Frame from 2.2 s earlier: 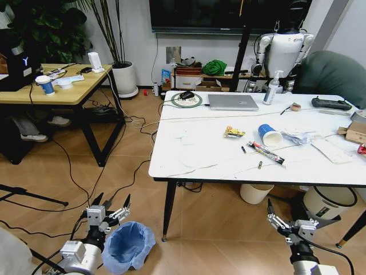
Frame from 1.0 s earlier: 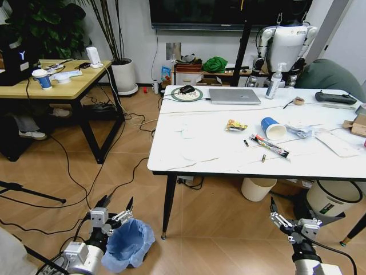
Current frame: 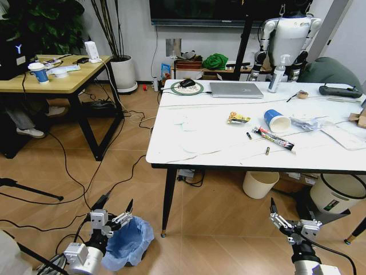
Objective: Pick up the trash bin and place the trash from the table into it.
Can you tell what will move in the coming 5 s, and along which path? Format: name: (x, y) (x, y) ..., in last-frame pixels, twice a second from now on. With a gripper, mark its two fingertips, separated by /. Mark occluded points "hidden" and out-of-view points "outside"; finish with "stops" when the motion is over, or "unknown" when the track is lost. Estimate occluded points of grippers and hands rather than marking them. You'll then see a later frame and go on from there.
trash bin with blue liner: (127, 243) (127, 242) (126, 240) (126, 238) (125, 237) (124, 235) (123, 234) stops
white plastic cup lid: (190, 147) (191, 142) (191, 137) (192, 132) (192, 128) (192, 123) (192, 118) (193, 113) stops
white face mask: (187, 124) (187, 120) (188, 115) (188, 110) (188, 106) (189, 101) (189, 97) (189, 92) stops
black and gold battery: (268, 151) (270, 147) (272, 142) (274, 137) (277, 133) (279, 128) (282, 123) (284, 118) stops
robot's left gripper: (107, 199)/(131, 200) (107, 202)/(130, 202) (107, 205)/(129, 205) (105, 207)/(128, 206) (105, 208)/(128, 207) (106, 210)/(128, 209) (105, 211)/(128, 211) (102, 211)/(125, 210) (81, 221)/(104, 218) (80, 228)/(102, 224) (87, 229)/(105, 226)
robot's right gripper: (302, 205)/(274, 201) (289, 208)/(263, 206) (283, 212)/(258, 210) (286, 211)/(260, 210) (287, 210)/(262, 208) (287, 209)/(262, 208) (287, 209)/(262, 208) (285, 209)/(260, 207) (269, 213)/(246, 210) stops

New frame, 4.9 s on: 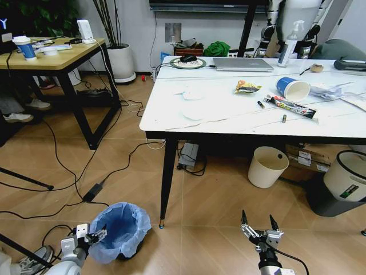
trash bin with blue liner: (121, 232) (121, 232) (122, 233) (129, 240) (141, 240) (154, 241) (164, 241) stops
white plastic cup lid: (193, 113) (193, 113) (193, 113) (193, 113) (193, 113) (193, 113) (193, 114) (193, 118) (193, 123) (192, 128) (192, 132)
white face mask: (189, 92) (189, 92) (189, 92) (189, 92) (189, 92) (189, 92) (189, 93) (189, 97) (189, 102) (188, 106) (188, 110)
black and gold battery: (284, 119) (284, 119) (284, 119) (284, 119) (284, 119) (284, 119) (284, 119) (282, 123) (279, 127) (277, 132) (274, 137)
robot's left gripper: (85, 229)/(105, 225) (93, 228)/(103, 227) (98, 230)/(98, 230) (110, 227)/(110, 227) (133, 226)/(133, 226) (134, 225)/(134, 225) (135, 223)/(135, 223) (137, 224)/(137, 224) stops
robot's right gripper: (268, 216)/(245, 213) (268, 215)/(245, 212) (270, 215)/(246, 212) (272, 216)/(248, 213) (275, 217)/(251, 215) (278, 221)/(253, 219) (280, 222)/(255, 219) (281, 222)/(256, 219) (282, 220)/(257, 218) (282, 218)/(257, 216) (280, 217)/(256, 215)

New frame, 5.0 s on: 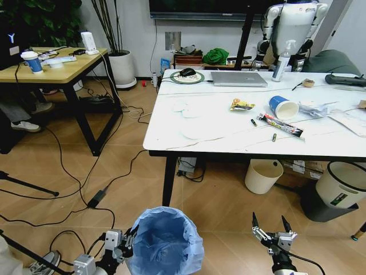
trash bin with blue liner: (164, 244) (167, 244) (168, 245) (170, 245) (172, 245) (173, 243) (173, 242) (173, 242) (172, 241) (171, 241) (169, 240)
white plastic cup lid: (192, 132) (191, 138) (190, 143) (190, 146) (190, 150) (190, 154) (189, 157) (189, 160) (189, 163) (188, 167) (188, 169)
white face mask: (188, 110) (187, 115) (187, 120) (186, 123) (186, 127) (186, 130) (186, 133) (186, 136) (186, 140) (186, 143) (185, 146)
black and gold battery: (274, 137) (272, 142) (270, 147) (268, 150) (265, 154) (263, 158) (262, 162) (260, 165) (258, 168) (257, 172) (256, 174)
robot's right gripper: (280, 217)/(256, 215) (282, 215)/(258, 213) (283, 214)/(258, 211) (286, 215)/(260, 213) stops

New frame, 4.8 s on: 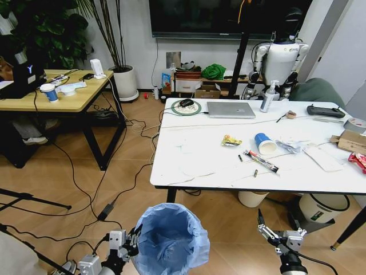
trash bin with blue liner: (170, 241) (166, 238) (168, 242) (163, 245) (161, 246) (160, 242) (159, 241) (158, 240) (158, 239) (159, 239) (164, 236)
white plastic cup lid: (188, 169) (188, 169) (188, 169) (188, 169) (188, 169) (188, 169) (188, 169) (188, 169) (188, 169) (187, 164) (182, 160)
robot's left gripper: (140, 226)/(140, 226) (138, 224)/(138, 224) (138, 227)/(138, 227) (132, 233)/(132, 233) (128, 236)/(128, 236) (128, 234)/(128, 234) (126, 232)/(126, 232) (125, 231)/(125, 231) (126, 230)/(126, 230) (127, 230)/(127, 230) (131, 225)/(131, 225)
robot's right gripper: (288, 213)/(261, 211) (284, 212)/(257, 211) (257, 177)/(231, 184) (228, 163)/(207, 170) (215, 158)/(198, 170) (193, 156)/(176, 167) (192, 163)/(177, 174) (191, 165)/(176, 176) (191, 167)/(180, 174) (189, 169)/(186, 171) (184, 167)/(184, 167)

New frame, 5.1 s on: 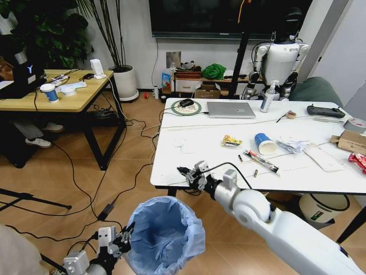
white plastic cup lid: (181, 159) (173, 185) (169, 210) (169, 234) (169, 243) (166, 243) (165, 242) (165, 242) (165, 241) (166, 241) (168, 238)
white face mask: (185, 146) (185, 146) (185, 146) (185, 146) (185, 146) (185, 146) (185, 146) (185, 144) (183, 141) (174, 143) (151, 165)
robot's right gripper: (178, 169)/(178, 169) (165, 203)/(165, 203) (167, 211)/(164, 218) (182, 162)/(169, 176) (202, 138)/(185, 145) (191, 136)/(175, 142) (193, 140)/(178, 146) (195, 145)/(183, 150) (191, 146)/(187, 147) (185, 143)/(185, 143) (155, 180)/(155, 181)

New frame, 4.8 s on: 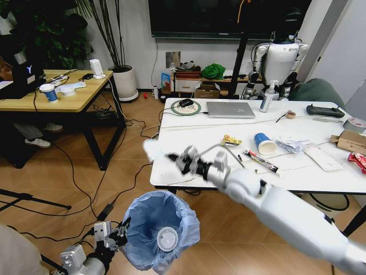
trash bin with blue liner: (160, 231) (161, 229) (161, 229) (161, 230) (161, 227) (162, 223) (161, 220) (160, 221) (160, 221) (160, 221) (167, 221)
white face mask: (156, 151) (144, 188) (153, 222) (162, 236) (163, 234) (164, 230) (163, 228) (162, 229) (162, 229) (162, 229) (170, 229)
black and gold battery: (256, 174) (256, 174) (256, 174) (256, 174) (256, 174) (256, 174) (256, 174) (256, 174) (254, 173) (246, 167) (211, 167)
robot's left gripper: (128, 219)/(129, 219) (128, 217)/(128, 217) (128, 218)/(128, 218) (128, 219)/(128, 219) (130, 215)/(130, 215) (130, 210)/(130, 210) (130, 209)/(130, 209) (129, 210)/(129, 210) (129, 210)/(129, 210) (128, 210)/(128, 210) (133, 211)/(133, 211)
robot's right gripper: (171, 151)/(171, 152) (148, 199)/(148, 199) (166, 192)/(162, 205) (177, 170)/(165, 193) (233, 144)/(215, 153) (265, 155)/(245, 159) (263, 169)/(243, 170) (258, 173)/(246, 174) (256, 176)/(254, 176) (253, 174)/(253, 174) (213, 167)/(213, 167)

